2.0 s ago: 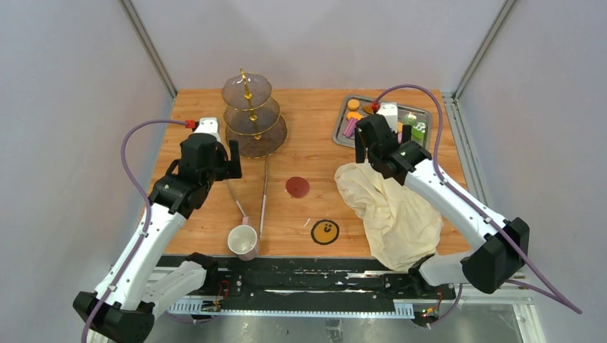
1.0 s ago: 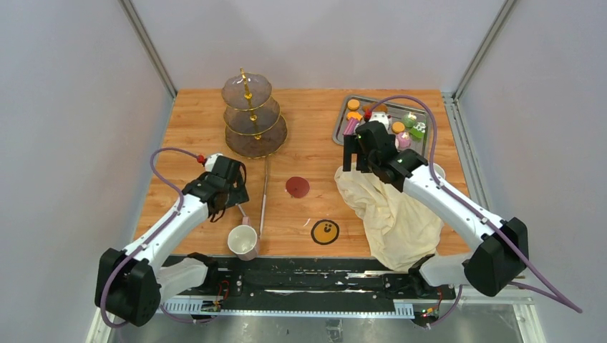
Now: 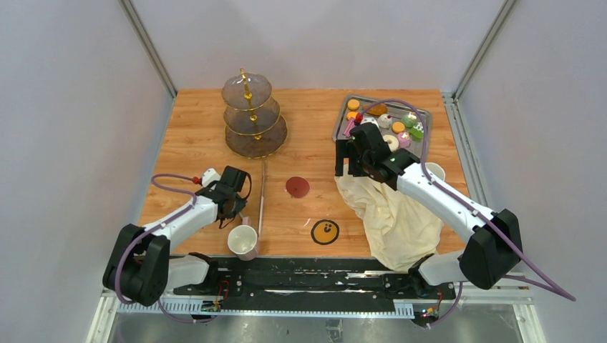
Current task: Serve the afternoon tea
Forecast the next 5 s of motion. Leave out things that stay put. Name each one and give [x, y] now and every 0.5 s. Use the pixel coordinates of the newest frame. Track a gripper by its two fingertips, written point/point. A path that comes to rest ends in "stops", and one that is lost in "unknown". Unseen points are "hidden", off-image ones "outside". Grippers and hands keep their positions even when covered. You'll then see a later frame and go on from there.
metal tongs: [252, 198] [254, 201] [254, 201] [254, 202] [256, 203] [262, 206] [262, 206] [263, 205] [264, 199] stops
robot's left gripper: [235, 209]/[238, 206] [238, 208]/[244, 201] [230, 196]/[246, 183] [197, 183]/[219, 168] [194, 185]/[216, 169] [197, 185]/[220, 170] [199, 182]/[225, 169] [202, 184]/[228, 171] [206, 185]/[232, 173] [204, 179]/[230, 167] [203, 178]/[230, 166]
robot's right gripper: [337, 168]/[363, 167] [329, 172]/[354, 170] [288, 194]/[311, 186] [255, 202]/[272, 194] [268, 202]/[269, 201] [267, 207]/[280, 194] [265, 217]/[281, 199] [266, 224]/[280, 204] [260, 213]/[275, 195] [269, 202]/[273, 197] [274, 207]/[280, 200]

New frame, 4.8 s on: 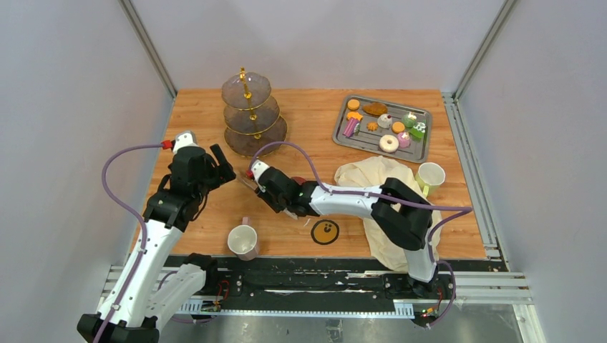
metal tongs: [267, 195] [266, 199] [266, 200] [267, 200] [267, 200] [270, 200] [333, 140] [367, 135] [377, 140] stops
robot's left gripper: [203, 177]/[230, 166] [202, 179]/[229, 166] [203, 181]/[230, 169] [204, 183]/[231, 170] [204, 182]/[231, 170] [204, 182]/[231, 170] [199, 155]/[227, 142] [217, 147]/[245, 140] [223, 141]/[251, 137] [291, 131]/[316, 137] [319, 127]/[339, 128]
robot's right gripper: [270, 201]/[275, 196] [268, 213]/[283, 196] [262, 207]/[278, 194] [262, 206]/[277, 194] [265, 209]/[281, 196] [272, 204]/[273, 203] [319, 143]/[320, 142] [380, 143]/[382, 142] [373, 148]/[376, 148] [378, 146]/[381, 146] [381, 144]/[384, 144]

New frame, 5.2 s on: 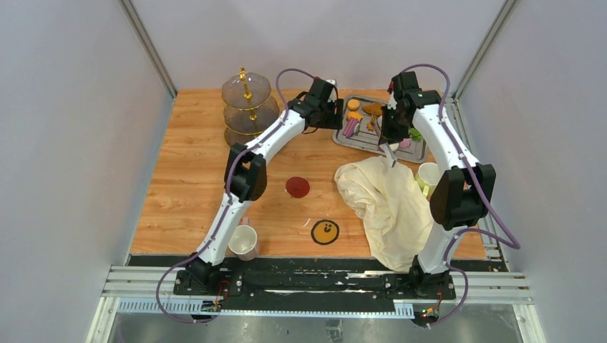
metal tongs: [382, 140] [382, 140] [382, 141] [381, 142] [380, 144] [380, 143] [378, 143] [367, 145] [359, 147] [353, 148] [351, 148]
metal pastry tray: [382, 128] [382, 128] [379, 128] [371, 131] [369, 132] [369, 129] [368, 124] [363, 125] stops
pink cake slice: [351, 127] [351, 127] [349, 128] [339, 131] [337, 134] [338, 132] [335, 129] [333, 133] stops
orange fish-shaped pastry: [354, 117] [354, 117] [353, 116] [344, 120] [341, 122] [340, 120] [336, 118] [332, 120] stops
round orange biscuit: [353, 104] [353, 104] [352, 105] [343, 108] [340, 110] [338, 108] [333, 106] hidden hidden hidden hidden
brown croissant: [375, 109] [375, 109] [373, 110] [364, 113] [360, 113] [359, 111] [353, 107] [348, 109] stops
white donut: [389, 143] [389, 143] [386, 144] [376, 147] [375, 148] [376, 145] [376, 140] hidden hidden hidden hidden
small flower-shaped cookie: [372, 126] [372, 126] [370, 127] [361, 129] [358, 132] [358, 129] [355, 124] [352, 126] [351, 126] [351, 126] hidden
robot's left gripper: [326, 126]/[342, 127] [326, 130]/[341, 132] [328, 134]/[335, 136] [319, 140]/[323, 141] [319, 144]/[323, 143] [319, 143]/[323, 142] [319, 143]/[322, 141] [310, 145]/[322, 139] [317, 128]/[331, 124] [321, 112]/[336, 111] [324, 109]/[339, 111]
robot's right gripper: [381, 144]/[384, 144] [381, 146]/[384, 146] [380, 146]/[383, 146] [379, 148]/[382, 148] [378, 149]/[381, 149] [379, 148]/[381, 148] [378, 147]/[380, 147] [365, 146]/[372, 147] [357, 152]/[366, 153] [349, 151]/[358, 151] [347, 153]/[355, 153]

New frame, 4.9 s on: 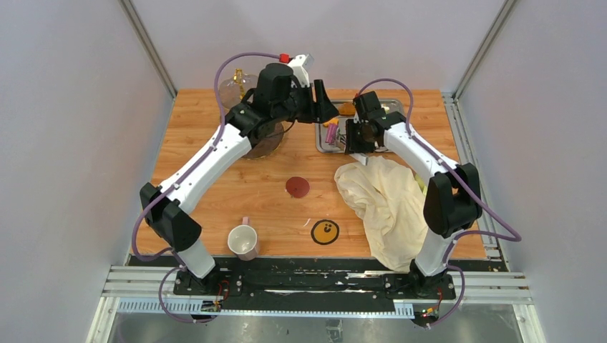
metal tongs: [352, 148] [346, 146] [342, 143] [341, 142] [350, 143] [352, 138] stops
pink cake slice: [331, 134] [331, 133] [331, 131] [333, 128] [339, 128] [338, 119] stops
robot's left gripper: [324, 111]/[339, 112] [293, 82]/[312, 87] [273, 85]/[294, 88] [266, 91]/[287, 93] [215, 87]/[238, 81] [203, 109]/[217, 94] [206, 96]/[216, 82] [219, 101]/[229, 89] [224, 104]/[235, 92] [201, 86]/[226, 76] [218, 64]/[247, 62]
robot's right gripper: [347, 153]/[356, 153] [344, 148]/[353, 148] [338, 147]/[348, 148] [338, 147]/[346, 147] [347, 147]/[355, 147] [349, 137]/[358, 137] stops

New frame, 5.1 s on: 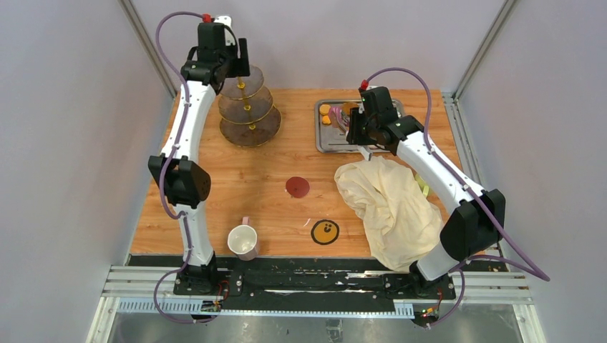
metal tongs: [353, 135] [353, 135] [353, 135] [349, 127] [329, 100] [307, 96] [299, 95] [301, 97] [307, 91] [338, 103] [345, 122]
three-tier glass cake stand: [248, 106] [250, 108] [271, 119] stops
pink cake slice: [336, 117] [336, 117] [336, 115] [330, 106] [301, 75] [275, 74] [268, 78] [269, 83] stops
robot's left gripper: [224, 67]/[246, 66] [245, 68]/[246, 68] [262, 77]/[263, 77] [257, 69]/[274, 69] [237, 51]/[268, 50] [183, 82]/[216, 71] [184, 83]/[216, 72] [188, 86]/[220, 75] [192, 89]/[222, 78] [199, 94]/[229, 84] [202, 98]/[232, 89]
robot's right gripper: [349, 138]/[357, 138] [349, 138]/[357, 138] [350, 138]/[358, 137] [348, 136]/[357, 136] [324, 102]/[332, 101] [304, 104]/[312, 102] [296, 102]/[303, 100] [295, 104]/[305, 101] [302, 101]/[311, 98] [339, 104]/[347, 102] [344, 130]/[352, 129]

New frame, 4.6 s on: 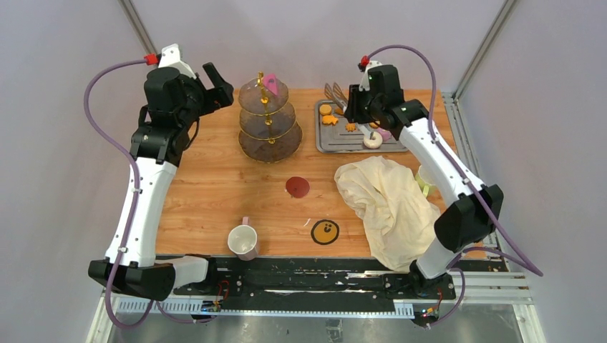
metal tongs: [349, 110] [343, 127] [335, 118] [342, 130] [342, 133] [342, 136] [341, 136] [341, 136] [343, 134] [348, 132] [341, 120]
orange fish-shaped pastry: [329, 119] [329, 119] [328, 120] [334, 127] [333, 124] [333, 122] [334, 119] hidden hidden hidden [328, 99]
robot's right gripper: [345, 114]/[353, 114] [342, 130]/[351, 129] [334, 121]/[341, 120] [343, 134]/[349, 133] [347, 141]/[357, 140] [340, 145]/[350, 144] [340, 140]/[351, 140] [338, 137]/[347, 136] [343, 142]/[351, 141] [350, 135]/[359, 135] [346, 125]/[354, 124]

